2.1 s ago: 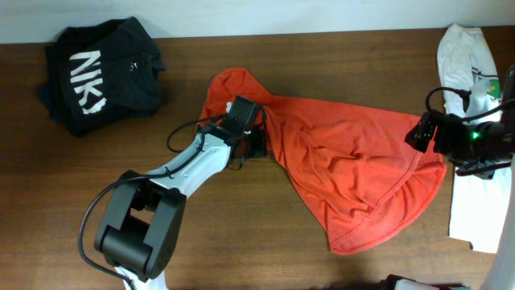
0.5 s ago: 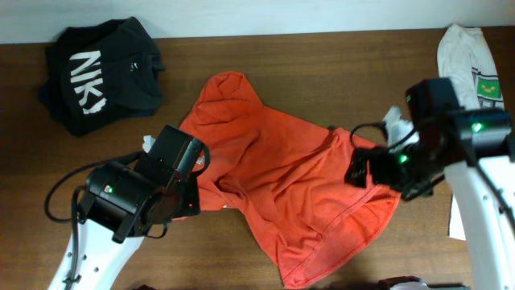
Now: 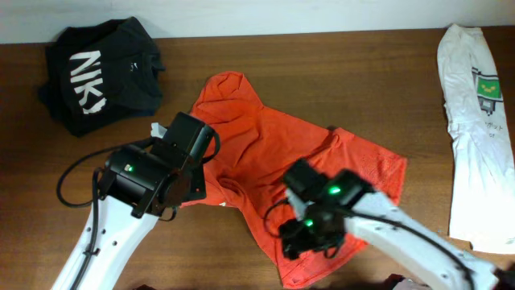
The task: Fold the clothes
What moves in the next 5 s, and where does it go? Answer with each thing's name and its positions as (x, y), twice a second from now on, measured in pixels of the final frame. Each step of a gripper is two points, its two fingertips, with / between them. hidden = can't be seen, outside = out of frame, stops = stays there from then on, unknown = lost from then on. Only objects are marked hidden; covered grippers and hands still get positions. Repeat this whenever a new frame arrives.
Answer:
red t-shirt: (286, 179) (286, 179) (286, 179) (259, 163) (259, 174) (272, 175) (272, 175) (286, 163) (237, 197) (268, 176) (293, 160)
robot's left gripper: (182, 187)/(182, 187) (181, 189)/(181, 189) (176, 189)/(176, 189) (159, 175)/(160, 175) (172, 226)/(217, 221) (188, 237)/(218, 232) (199, 235)/(221, 231) (207, 202)/(207, 202) (106, 179)/(106, 179) (181, 109)/(181, 109) (194, 127)/(194, 127)
robot's right gripper: (286, 253)/(314, 245) (271, 269)/(291, 261) (284, 262)/(297, 258) (337, 190)/(337, 190) (390, 166)/(391, 166) (421, 164)/(421, 164) (421, 168)/(421, 168) (425, 153)/(426, 154) (446, 121)/(447, 121) (400, 93)/(400, 93) (356, 109)/(386, 118)

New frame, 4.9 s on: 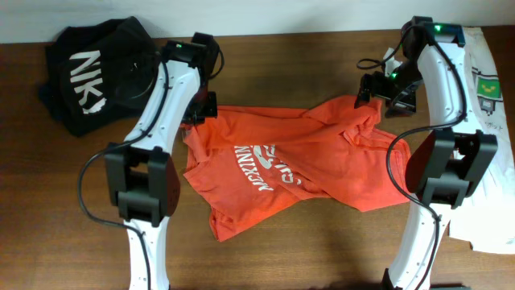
red t-shirt: (293, 160) (293, 160) (292, 158) (285, 158) (268, 164) (252, 169) (254, 128) (270, 58) (257, 108) stops
robot's left gripper: (194, 123)/(194, 123) (194, 129)/(194, 129) (193, 130)/(193, 130) (163, 114)/(163, 114) (93, 127)/(93, 127) (123, 113)/(123, 113) (135, 45)/(135, 45) (106, 27)/(106, 27) (161, 156)/(200, 151) (158, 154)/(198, 150) (159, 151)/(198, 147)
robot's right gripper: (356, 107)/(385, 116) (361, 123)/(381, 128) (369, 130)/(369, 130) (432, 70)/(434, 70) (459, 64)/(459, 64) (462, 68)/(463, 69) (447, 19)/(447, 19) (483, 26)/(490, 30) (356, 125)/(382, 131) (338, 159)/(360, 164) (341, 158)/(360, 163)

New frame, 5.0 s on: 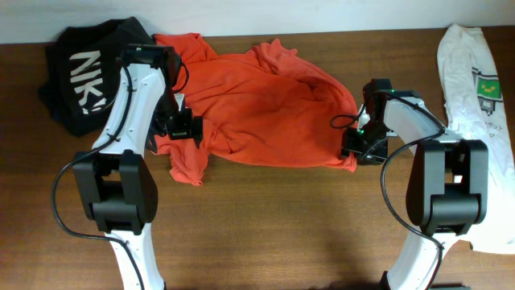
red t-shirt: (257, 108) (285, 121) (304, 131) (297, 136) (290, 139) stops
robot's left gripper: (159, 151)/(198, 147) (158, 152)/(198, 148) (199, 181)/(234, 176) (212, 181)/(212, 181) (149, 189)/(155, 187) (177, 221)/(209, 218) (201, 221)/(203, 221) (193, 182)/(225, 180) (178, 223)/(209, 222) (197, 226)/(224, 227) (212, 220)/(212, 220)
robot's right gripper: (341, 158)/(360, 163) (379, 160)/(379, 160) (438, 141)/(470, 167) (396, 134)/(433, 152) (370, 150)/(406, 165) (348, 177)/(388, 187) (338, 179)/(378, 188) stops

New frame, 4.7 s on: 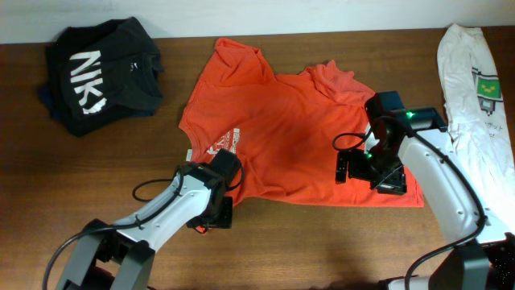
red t-shirt: (291, 139) (291, 139) (291, 139) (291, 139) (291, 139) (291, 139) (291, 139) (291, 142) (287, 149) (283, 156) (282, 158)
robot's left gripper: (200, 221)/(223, 222) (216, 202)/(218, 202) (182, 173)/(206, 171) (221, 196)/(231, 197) (213, 200)/(228, 201) (214, 197)/(230, 199) (215, 204)/(223, 205) (216, 219)/(216, 219) (211, 246)/(233, 248) (185, 235)/(195, 232) (180, 236)/(198, 227)
robot's right gripper: (338, 181)/(377, 190) (338, 182)/(377, 190) (338, 192)/(377, 200) (337, 188)/(376, 196) stops

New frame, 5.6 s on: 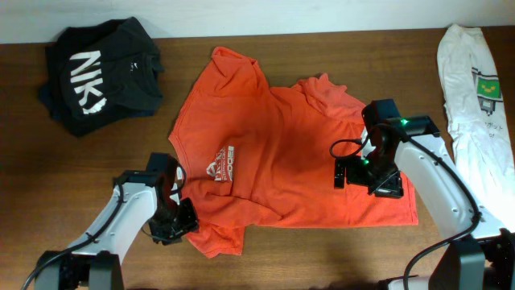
red t-shirt: (282, 158) (282, 158) (282, 158) (279, 160) (274, 164) (269, 166) (264, 167) (259, 168) (253, 168) stops
robot's left gripper: (181, 238)/(196, 231) (189, 242)/(189, 242) (181, 244)/(201, 233) (191, 251)/(191, 251) (171, 266)/(174, 264) (188, 168)/(189, 167) (184, 162)/(184, 162) (143, 158)/(143, 158) (126, 130)/(163, 115) (169, 165)/(203, 154) (168, 167)/(202, 156)
robot's right gripper: (336, 187)/(375, 194) (336, 187)/(375, 194) (336, 187)/(375, 194) (336, 187)/(375, 194) (336, 186)/(375, 194) (336, 185)/(374, 192) (336, 191)/(375, 198) (337, 193)/(376, 200) (341, 167)/(342, 167) (306, 127)/(307, 127) (303, 119)/(324, 114)

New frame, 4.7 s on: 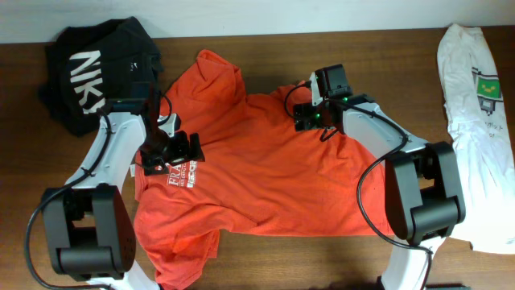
robot's left gripper: (168, 169)/(203, 158) (168, 167)/(202, 156) (168, 167)/(202, 156) (150, 183)/(188, 172) (123, 237)/(168, 215) (152, 260)/(187, 235) (159, 276)/(190, 254) (179, 265)/(179, 265) stops
robot's right gripper: (296, 118)/(325, 114) (320, 112)/(320, 112) (372, 94)/(403, 96) (380, 95)/(423, 109) (378, 169)/(421, 186) (348, 193)/(383, 210) (351, 192)/(386, 211) (347, 197)/(381, 217) (355, 207)/(385, 228) (366, 212)/(393, 237) (373, 218)/(396, 238)

